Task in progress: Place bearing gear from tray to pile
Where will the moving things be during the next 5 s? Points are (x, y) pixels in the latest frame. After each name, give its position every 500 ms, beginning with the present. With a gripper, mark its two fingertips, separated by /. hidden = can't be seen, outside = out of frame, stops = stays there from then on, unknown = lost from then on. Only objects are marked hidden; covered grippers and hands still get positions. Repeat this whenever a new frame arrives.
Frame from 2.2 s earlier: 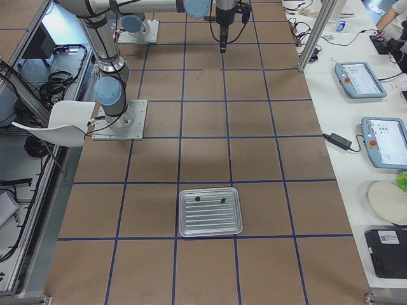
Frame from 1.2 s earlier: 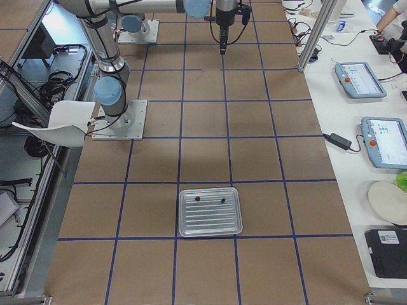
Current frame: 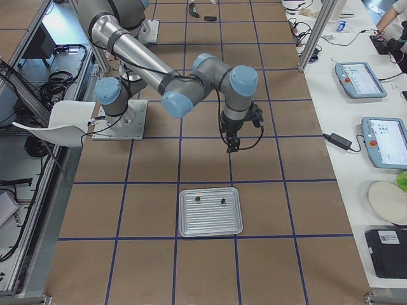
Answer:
small dark bearing gear: (197, 199) (197, 199) (197, 199) (197, 199) (197, 199) (197, 199) (201, 199) (211, 159) (222, 116) (216, 88) (205, 67)
robot's right gripper: (224, 131)/(229, 150) (212, 179)/(219, 197) (199, 191)/(207, 207) (195, 193)/(203, 207) (195, 195)/(201, 205) (195, 196)/(199, 202) (197, 196)/(199, 200) (216, 163)/(219, 167) (224, 114)/(226, 118) (215, 77)/(216, 81) (206, 65)/(205, 68)

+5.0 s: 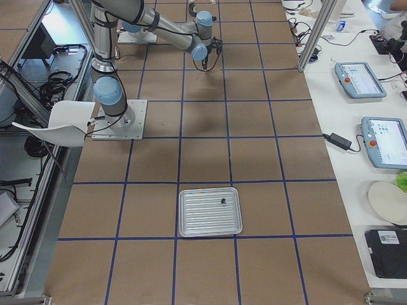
small dark bearing gear: (223, 201) (223, 201) (223, 201) (223, 201) (223, 201) (223, 201) (223, 201) (223, 200) (227, 191) (231, 182) (230, 151)
robot's left gripper: outside outside outside outside outside outside/(209, 2) (212, 17)/(213, 26) (212, 37)/(212, 46) (211, 50)/(211, 59) (210, 57)/(209, 64) (209, 58)/(208, 65)
robot's right gripper: (206, 66)/(205, 68) (207, 63)/(206, 66) (215, 63)/(214, 74) (228, 86)/(231, 99) (230, 122)/(236, 137) (224, 158)/(232, 174) (218, 187)/(229, 202) (218, 193)/(227, 204) (221, 199)/(224, 201) (227, 185)/(229, 187) (233, 137)/(235, 139)

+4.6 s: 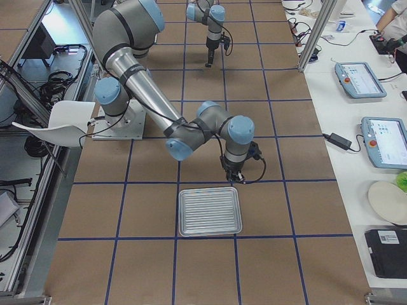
small dark bearing gear: (231, 181) (230, 147) (228, 113) (226, 79) (222, 68) hidden hidden hidden (212, 64) stops
robot's left gripper: (210, 57)/(209, 64) (209, 58)/(208, 65) (209, 60)/(208, 62) (214, 46)/(214, 48) (222, 13)/(223, 15) outside outside/(218, 1) (212, 4)/(211, 6) (209, 6)/(209, 8) (208, 7)/(208, 10) (212, 2)/(212, 8)
robot's right gripper: (229, 180)/(230, 183) (234, 132)/(235, 135) (234, 98)/(234, 100) (226, 73)/(225, 75) (216, 60)/(216, 62) (212, 59)/(211, 63) (223, 54)/(220, 66) (231, 43)/(231, 55) (225, 36)/(226, 48) (221, 36)/(221, 48) (219, 34)/(216, 47)

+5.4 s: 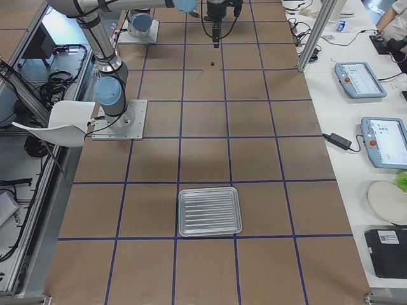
small dark bearing gear: (212, 64) (212, 64) (212, 64) (212, 64) (212, 64) (212, 64) (212, 64) (212, 64) (214, 61) (216, 57) (218, 54)
robot's left gripper: outside/(221, 5) (226, 10)/(225, 18) (220, 29)/(220, 38) (217, 44)/(216, 53) (215, 53)/(214, 61) (214, 56)/(213, 62) (214, 57)/(213, 62) (214, 57)/(213, 63) (214, 59)/(213, 63) (215, 57)/(215, 59) (223, 32)/(223, 35)
robot's right gripper: (218, 35)/(217, 47) (222, 37)/(220, 50) (227, 35)/(225, 49) (228, 35)/(228, 48) (227, 39)/(227, 52) (226, 41)/(226, 54) (231, 41)/(231, 54) (228, 43)/(228, 56) stops

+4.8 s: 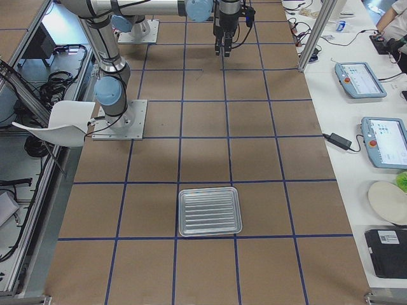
robot's left gripper: (220, 45)/(220, 47) (225, 10)/(225, 12) outside outside (213, 1)/(213, 3) (211, 3)/(211, 5) (209, 4)/(209, 6) (209, 5)/(209, 6) (210, 1)/(210, 6) outside outside

